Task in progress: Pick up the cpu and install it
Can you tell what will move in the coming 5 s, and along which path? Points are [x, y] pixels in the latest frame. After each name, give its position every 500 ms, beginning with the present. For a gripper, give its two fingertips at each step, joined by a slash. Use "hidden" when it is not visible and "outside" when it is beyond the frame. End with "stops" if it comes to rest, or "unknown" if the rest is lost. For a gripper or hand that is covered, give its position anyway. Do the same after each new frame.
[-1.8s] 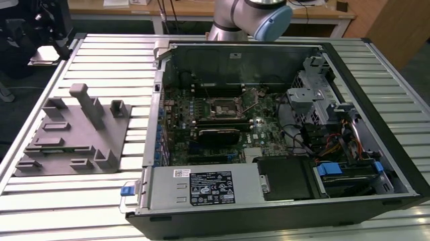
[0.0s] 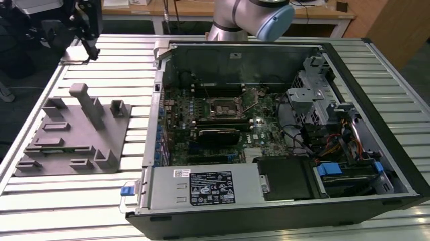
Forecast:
silver square cpu: [77, 54] [85, 54] [94, 54] [104, 54] [113, 54] [120, 54] [127, 54] [133, 54] [141, 54] [149, 54] [158, 55]
gripper: [101, 67]/[76, 67] [109, 67]/[84, 67] [118, 66]/[93, 67] [127, 66]/[103, 67] [135, 66]/[111, 67] [142, 66]/[118, 67] [148, 66]/[123, 66] [153, 66]/[129, 66] [160, 66]/[136, 66] [168, 66]/[144, 66] [177, 66]/[153, 66]

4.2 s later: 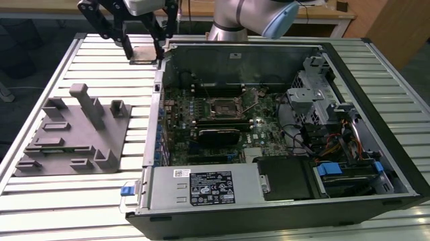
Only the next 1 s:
silver square cpu: [144, 54] [153, 55] [162, 55]
gripper: [163, 66]/[139, 66] [172, 66]/[148, 66] [180, 66]/[156, 66]

